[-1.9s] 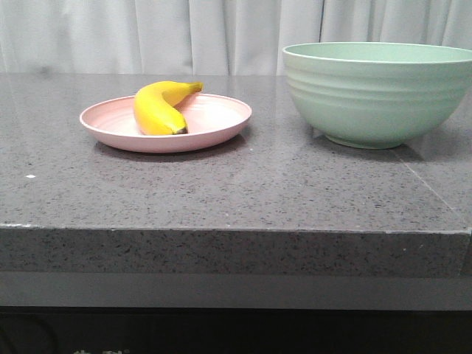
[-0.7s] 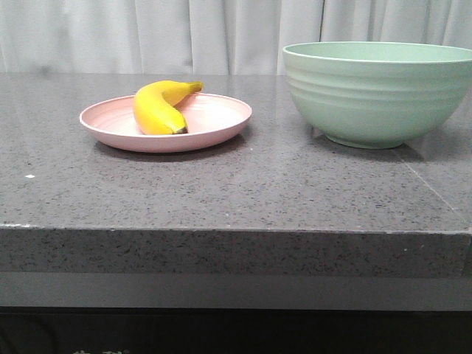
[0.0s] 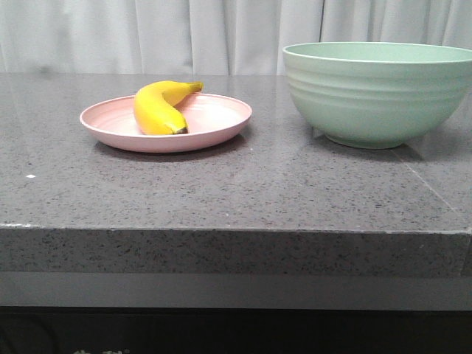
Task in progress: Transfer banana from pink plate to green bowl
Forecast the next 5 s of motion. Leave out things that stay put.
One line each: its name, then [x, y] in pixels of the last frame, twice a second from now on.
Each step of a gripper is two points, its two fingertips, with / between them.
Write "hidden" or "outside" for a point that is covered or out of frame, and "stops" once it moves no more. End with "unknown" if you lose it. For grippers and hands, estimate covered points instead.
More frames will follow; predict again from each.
yellow banana: [164, 108] [164, 108] [164, 108] [164, 108] [164, 108] [164, 108] [164, 108] [183, 104] [187, 82] hidden hidden
pink plate: [166, 122] [166, 122] [166, 122] [166, 122] [166, 122] [166, 122] [166, 122] [175, 122] stops
robot's left gripper: outside outside outside outside [70, 36]/[127, 26] [108, 84]/[161, 83] [125, 114]/[176, 113] [137, 125]/[169, 124] [139, 102]/[165, 102] outside outside

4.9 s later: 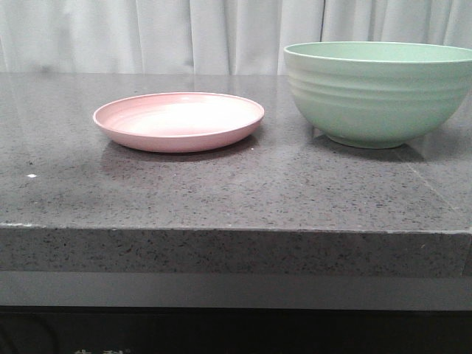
yellow banana: hidden [53, 15] [84, 18] [114, 21] [131, 22] [131, 23] [131, 25] [150, 31] [228, 32] [334, 10] [379, 26]
robot's left gripper: outside outside outside [147, 4]/outside [147, 4]/outside [149, 2]/outside [148, 2]/outside [144, 12]/outside stops

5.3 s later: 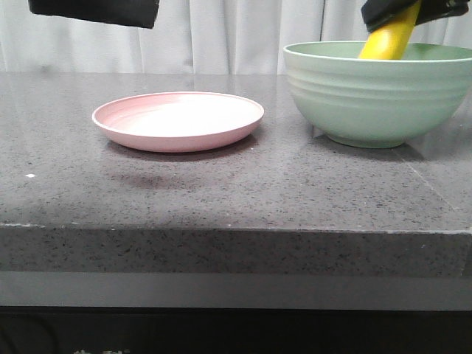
yellow banana: [385, 53] [375, 62] stops
robot's left gripper: [144, 12]/outside [144, 12]/outside [144, 12]/outside [144, 12]/outside [146, 8]/outside outside outside [63, 71]/[63, 71] outside outside outside
robot's right gripper: [382, 1]/[409, 10] outside outside outside outside outside stops

